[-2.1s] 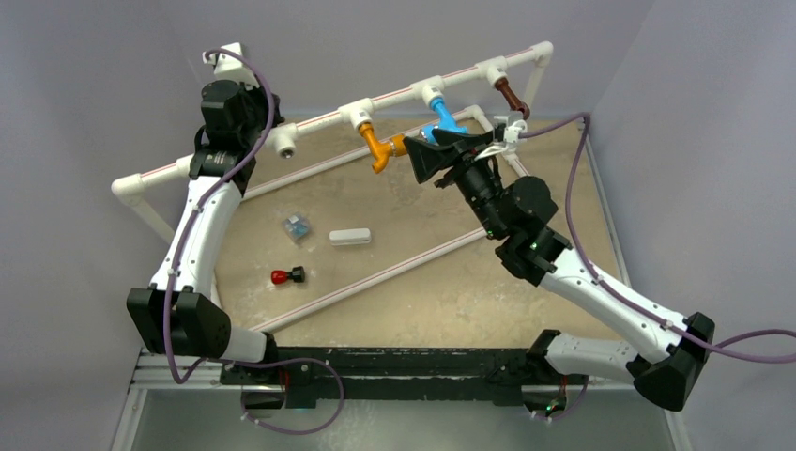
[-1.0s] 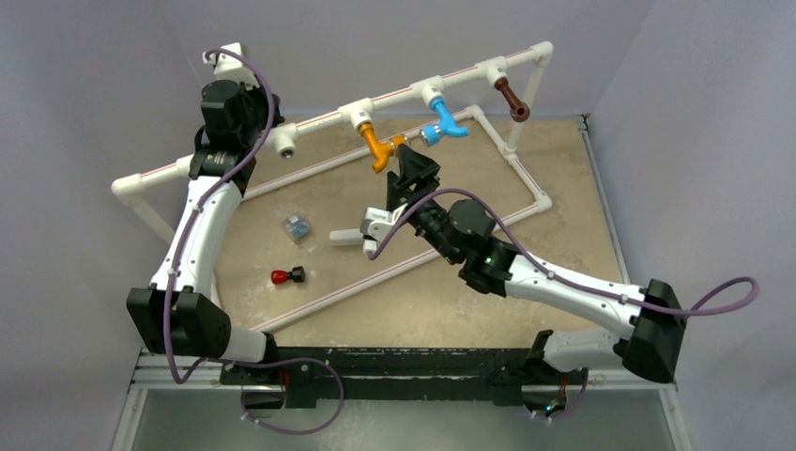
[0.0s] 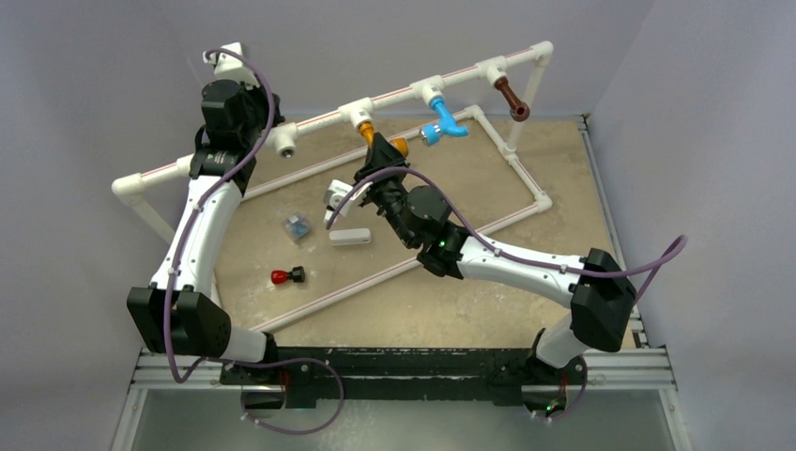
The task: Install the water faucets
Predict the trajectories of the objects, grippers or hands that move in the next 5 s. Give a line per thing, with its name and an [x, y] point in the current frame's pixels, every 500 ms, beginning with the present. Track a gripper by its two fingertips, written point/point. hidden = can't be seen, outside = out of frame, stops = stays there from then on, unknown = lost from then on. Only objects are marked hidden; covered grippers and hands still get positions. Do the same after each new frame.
robot's right gripper: [371, 140]/[374, 134] [368, 142]/[377, 136] [367, 141]/[379, 139] [371, 136]/[374, 142] [372, 135]/[378, 144] [384, 136]/[403, 141] [388, 134]/[421, 114] [384, 180]/[398, 148] [384, 178]/[382, 157] [369, 166]/[365, 147] [374, 142]/[374, 136]

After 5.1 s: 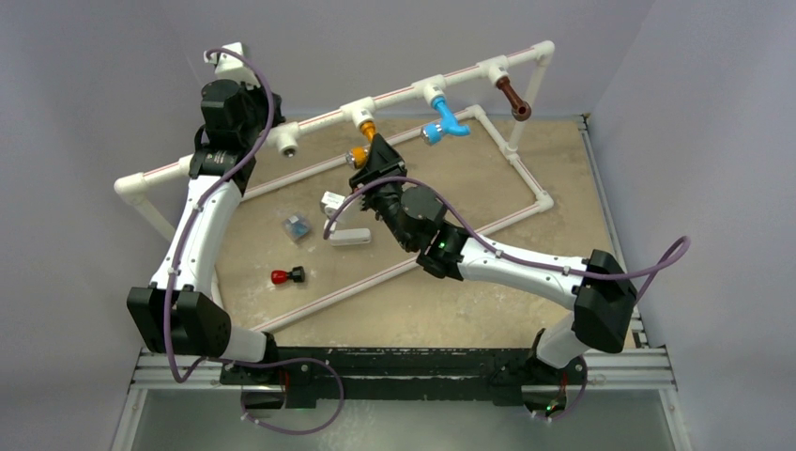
robot's right gripper: [374, 143]/[374, 136] [368, 142]/[377, 135] [367, 138]/[376, 139] [368, 140]/[371, 146] [366, 142]/[374, 154] [381, 151]/[401, 155] [387, 145]/[422, 124] [373, 183]/[393, 146] [368, 177]/[373, 151] [375, 141]/[378, 134] [372, 143]/[379, 135]

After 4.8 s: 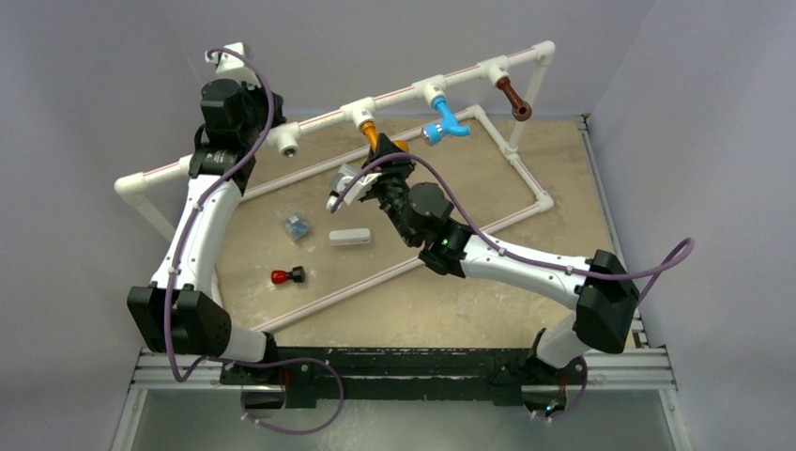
robot's right gripper: [374, 142]/[379, 134] [366, 145]/[375, 141] [367, 144]/[372, 146] [368, 141]/[368, 147] [376, 143]/[376, 159] [395, 144]/[406, 154] [401, 123]/[434, 109] [376, 184]/[394, 147] [387, 186]/[383, 164] [369, 174]/[361, 155] [369, 156]/[362, 139]

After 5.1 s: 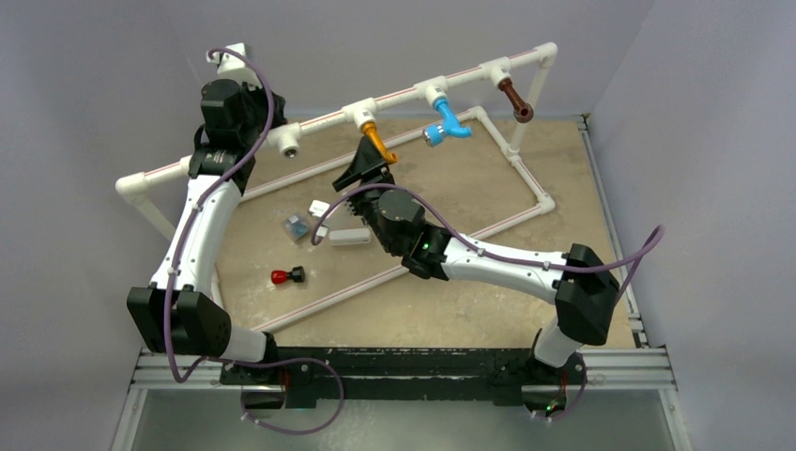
robot's right gripper: [369, 153]/[363, 138] [360, 149]/[360, 137] [351, 138]/[369, 126] [366, 128]/[379, 131] [377, 131]/[384, 138] [369, 139]/[385, 148] [390, 140]/[420, 138] [395, 159]/[427, 128] [395, 176]/[408, 148] [393, 126]/[426, 110] [379, 129]/[407, 127]

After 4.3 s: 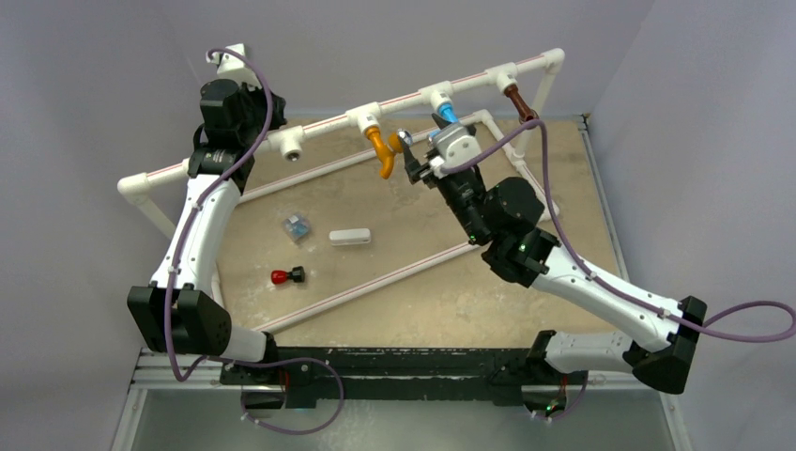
robot's right gripper: [399, 135]/[430, 114] [377, 129]/[406, 123] [386, 132]/[413, 133] [381, 136]/[397, 138] [375, 140]/[389, 143] [373, 150]/[380, 151] [373, 153]/[376, 157] [370, 150]/[372, 155] [372, 151]/[381, 160] [382, 163]/[409, 164] [423, 189]/[458, 187]

